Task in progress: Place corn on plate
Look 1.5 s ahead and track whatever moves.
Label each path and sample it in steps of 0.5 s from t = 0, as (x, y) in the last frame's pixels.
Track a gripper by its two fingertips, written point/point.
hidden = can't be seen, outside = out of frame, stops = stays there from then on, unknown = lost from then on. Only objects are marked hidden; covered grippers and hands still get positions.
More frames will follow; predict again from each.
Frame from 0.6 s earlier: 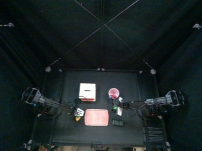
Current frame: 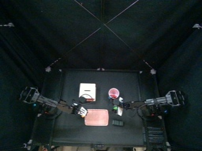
yellow toy corn: (83, 114) (88, 116) (92, 117) (94, 118)
left gripper: (86, 115)/(81, 115) (91, 116)/(86, 117) (95, 118)/(91, 118) (97, 118)/(92, 119)

